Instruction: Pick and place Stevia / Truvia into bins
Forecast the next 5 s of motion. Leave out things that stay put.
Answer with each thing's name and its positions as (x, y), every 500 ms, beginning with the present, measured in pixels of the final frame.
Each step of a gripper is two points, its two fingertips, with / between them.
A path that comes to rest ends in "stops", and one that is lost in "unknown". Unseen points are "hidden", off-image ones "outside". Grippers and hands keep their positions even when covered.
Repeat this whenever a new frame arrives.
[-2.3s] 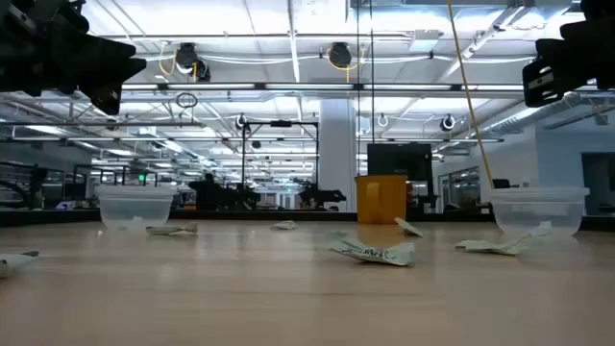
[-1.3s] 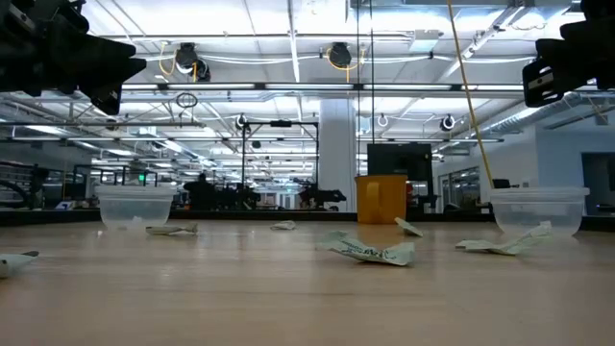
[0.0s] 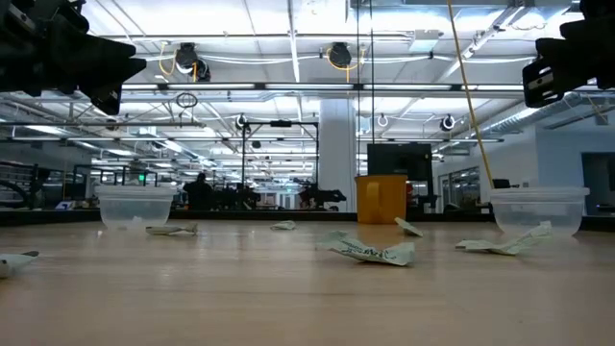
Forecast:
robot's left gripper: (145, 63)/(135, 51) (145, 63)/(135, 51) (154, 79)/(148, 68) (153, 49)/(150, 36) (197, 5)/outside (232, 42)/(235, 36) (237, 49)/(240, 42) stops
robot's right gripper: (563, 55)/(543, 66) (562, 16)/(541, 31) (546, 27)/(529, 38) outside/(494, 1) (410, 62)/(407, 66) (422, 183)/(411, 181) (407, 225)/(399, 218) (405, 227)/(402, 223) (400, 187)/(397, 184) (428, 215)/(426, 205) (419, 215)/(417, 207)

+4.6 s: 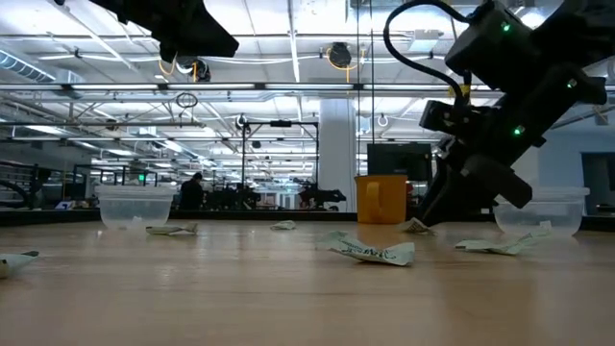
small green sweetener packet: (416, 227) (416, 228) (408, 228) (417, 181) (470, 161) (551, 196) (547, 213) (541, 219) (543, 221) stops
robot's left gripper: (235, 52)/(238, 45) (235, 53)/(238, 46) (234, 53)/(238, 47) (234, 54)/(238, 47) (234, 55)/(237, 48) (234, 55)/(237, 48) (234, 55)/(238, 48) (239, 58)/(241, 47) (291, 146)/(295, 145) (284, 219)/(289, 222) (283, 226)/(284, 226)
robot's right gripper: (428, 217)/(425, 208) (420, 221)/(418, 213) (422, 233)/(420, 226) (420, 212)/(419, 211) (479, 137)/(479, 137) (555, 191)/(554, 191) (543, 195)/(540, 191) (493, 146)/(490, 146) (422, 75)/(419, 77) (423, 82)/(420, 82) (423, 83)/(420, 83)

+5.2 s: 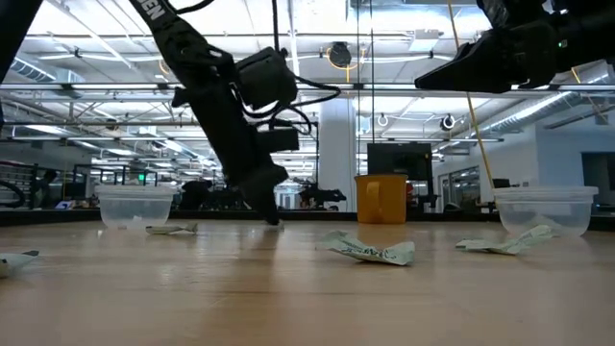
crumpled green sweetener packet: (273, 226) (189, 118) (123, 189) (122, 210) (129, 222) stops
flat green sweetener packet: (172, 230) (172, 230) (172, 230) (172, 230) (172, 230) (172, 230) (171, 230) (168, 230) (172, 214) (165, 169) (149, 156)
robot's left gripper: (276, 217)/(277, 217) (188, 115)/(188, 115) (123, 184)/(124, 184) (138, 186)/(140, 186) (200, 122)/(201, 116) (191, 176)/(188, 173) (194, 216)/(192, 218) (193, 231)/(193, 236) (191, 235)/(191, 235) (191, 134)/(191, 134) (160, 167)/(160, 168)

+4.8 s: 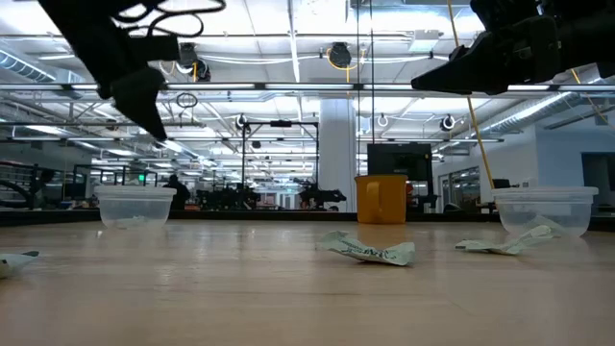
flat green sweetener packet: (154, 139) (142, 181) (138, 207) (142, 217) (145, 220) stops
pale green sweetener packet: hidden hidden hidden hidden hidden hidden hidden hidden (137, 148) (150, 157) (142, 190)
robot's left gripper: (165, 139)/(166, 139) (156, 188)/(156, 188) (161, 200)/(161, 200) (164, 197)/(169, 198) (203, 127)/(204, 124) (67, 151)/(48, 143) outside outside (102, 174)/(101, 174) (157, 148)/(157, 148) (145, 185)/(145, 185)

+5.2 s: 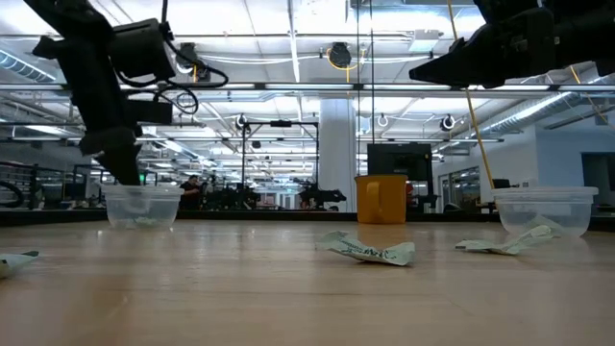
pale green sweetener packet: (137, 204) (130, 213) stops
long green sweetener packet: (505, 243) (505, 243) (505, 243) (505, 243) (505, 243) (505, 243) (504, 243) (502, 243) (499, 243) (483, 230) (449, 175)
robot's left gripper: (140, 194)/(140, 194) (132, 203)/(132, 203) (136, 201)/(136, 203) (167, 180)/(167, 181) (230, 109)/(231, 107) (232, 121)/(233, 119) (233, 127)/(234, 126) stops
robot's right gripper: (419, 73)/(415, 75) (419, 73)/(415, 75) (419, 73)/(415, 75) (421, 72)/(416, 76) (416, 85)/(404, 93) (463, 122)/(436, 126) (551, 212)/(506, 205) (554, 243)/(508, 230) (537, 233)/(503, 225) (503, 224)/(502, 224) (454, 147)/(454, 147)

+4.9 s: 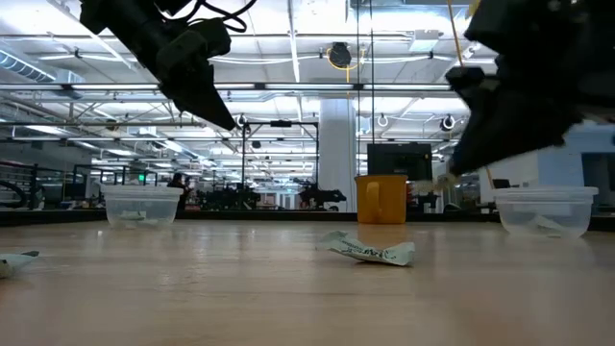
long green sweetener packet: (439, 183) (489, 146) (510, 180) (530, 213) (528, 219) stops
robot's right gripper: (456, 166)/(456, 166) (493, 132)/(493, 132) (536, 173)/(536, 173) (534, 201)/(534, 201) (523, 206)/(523, 204) (518, 206)/(516, 202) (512, 179)/(510, 178) (508, 129)/(500, 136) (510, 53)/(497, 64) outside outside

